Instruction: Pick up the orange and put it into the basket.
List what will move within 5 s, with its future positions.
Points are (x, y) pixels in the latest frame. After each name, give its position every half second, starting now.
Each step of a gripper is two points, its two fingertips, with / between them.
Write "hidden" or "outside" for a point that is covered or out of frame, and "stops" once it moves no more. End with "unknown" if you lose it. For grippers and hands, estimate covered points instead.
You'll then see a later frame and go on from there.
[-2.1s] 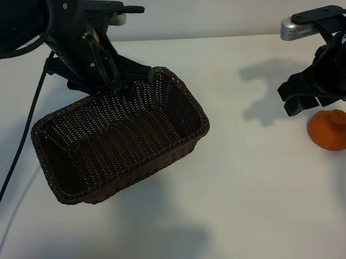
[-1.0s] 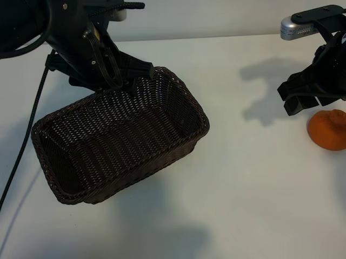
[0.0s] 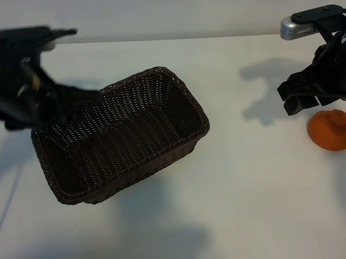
dark brown wicker basket: (120, 136) (120, 136) (120, 136) (120, 136) (121, 135) (124, 134) (128, 132) (131, 129) (133, 125) (148, 107) (160, 92)
robot's left gripper: (44, 121)/(77, 117) (6, 163)/(40, 153) (16, 165)/(45, 151) (47, 169)/(73, 155) (56, 176)/(81, 163) (61, 173)/(77, 165) (65, 168)/(74, 164) (67, 158)/(73, 155) (59, 147)/(66, 144) (78, 124)/(84, 122) (94, 100)/(100, 98)

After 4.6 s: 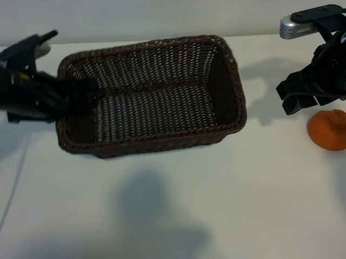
dark brown wicker basket: (152, 97) (163, 91) (182, 99) (193, 106) (194, 106) (195, 106) stops
robot's left gripper: (81, 111)/(88, 109) (100, 97)/(106, 95) (125, 99)/(131, 97) (133, 109)/(138, 108) (132, 108)/(141, 106) (115, 100)/(142, 95) (75, 76)/(105, 76) (26, 72)/(59, 74) outside outside outside

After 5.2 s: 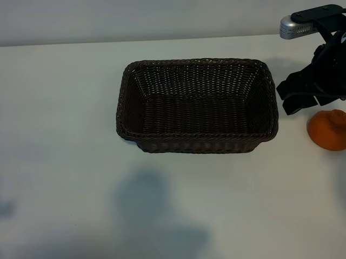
orange: (330, 130) (330, 130) (330, 130) (330, 130) (330, 130) (330, 129) (330, 129) (334, 120) (339, 108) (344, 97) (339, 69)
robot's right gripper: (289, 109)/(317, 102) (289, 109)/(317, 101) (289, 109)/(317, 101) (290, 109)/(318, 101) (310, 100)/(341, 93) (328, 109)/outside (319, 119)/outside (314, 129)/(338, 128) (324, 128)/(329, 127) (343, 96)/outside outside

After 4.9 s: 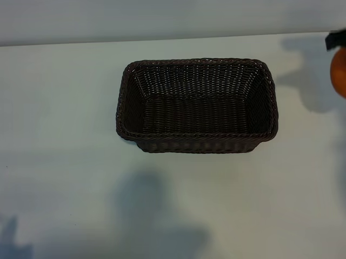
orange: (345, 73) (308, 51) (241, 76) (223, 112) (222, 115) (217, 118) stops
robot's right gripper: outside (308, 39)/(313, 38) (239, 67)/(243, 66) (219, 108)/(222, 107) (216, 112)/(223, 108) (199, 88)/(223, 79) (251, 58)/(276, 53) outside outside outside outside

